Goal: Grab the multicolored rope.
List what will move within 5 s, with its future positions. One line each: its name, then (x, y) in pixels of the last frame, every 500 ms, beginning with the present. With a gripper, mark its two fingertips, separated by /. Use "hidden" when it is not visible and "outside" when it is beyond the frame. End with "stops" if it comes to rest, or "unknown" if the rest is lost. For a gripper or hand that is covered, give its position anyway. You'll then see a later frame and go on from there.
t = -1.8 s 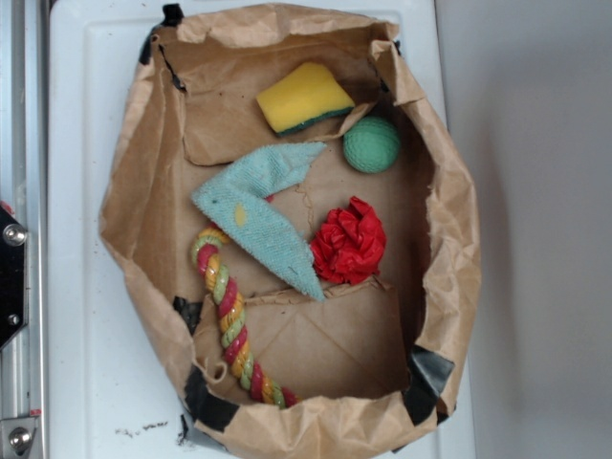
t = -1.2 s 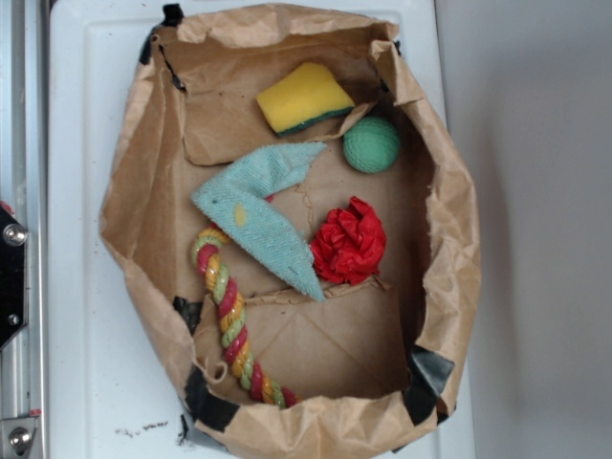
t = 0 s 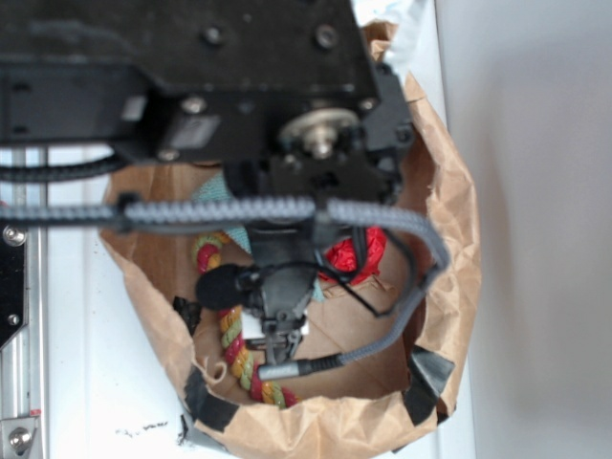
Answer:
black robot gripper: (276, 323)/(284, 196) (274, 323)/(282, 198) (238, 314)/(270, 200) (198, 304)/(262, 207) (213, 291)/(290, 202) (223, 285)/(302, 198) (207, 307)/(289, 220) (198, 331)/(282, 246) (196, 348)/(280, 264) (197, 352)/(280, 270) (202, 352)/(282, 272)

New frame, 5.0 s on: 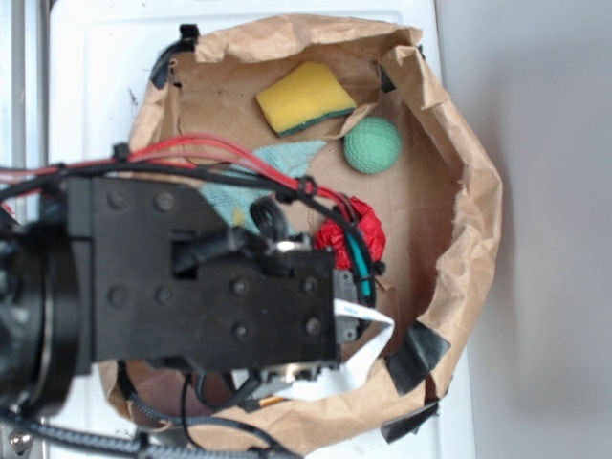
multicolored rope: (229, 306) (229, 306) (229, 306) (229, 306) (231, 307) (233, 309) (235, 311) (237, 313) (239, 316) (241, 306) (242, 287)
light blue cloth: (264, 210) (264, 210) (264, 210) (264, 210) (263, 211) (262, 211) (261, 212) (261, 213) (262, 214) (256, 211) (247, 206)
black robot gripper: (202, 352)/(282, 272) (202, 352)/(282, 272) (200, 354)/(278, 279) (202, 353)/(271, 290) (210, 346)/(265, 297) (218, 339)/(260, 303) (227, 332)/(255, 309) (232, 331)/(254, 314) (234, 334)/(256, 317) (236, 324)/(255, 305) (237, 305)/(252, 282)

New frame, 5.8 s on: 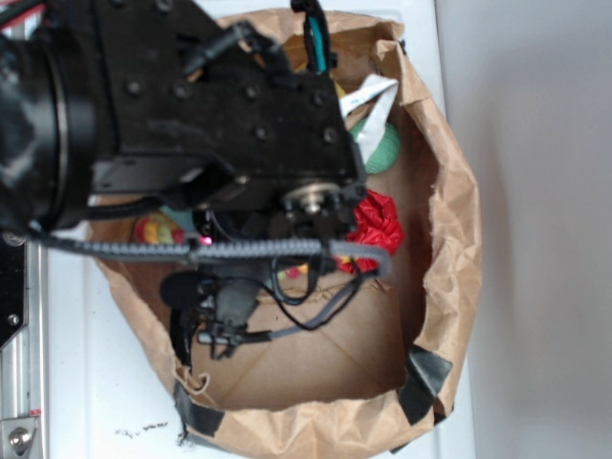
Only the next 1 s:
multicolored rope: (244, 258) (265, 227) (279, 203)
light blue cloth: (231, 197) (224, 178) (224, 163)
crumpled red paper: (367, 230) (380, 233) (390, 235)
black robot gripper: (238, 273)/(247, 245) (253, 249)/(254, 218) (255, 231)/(252, 198)

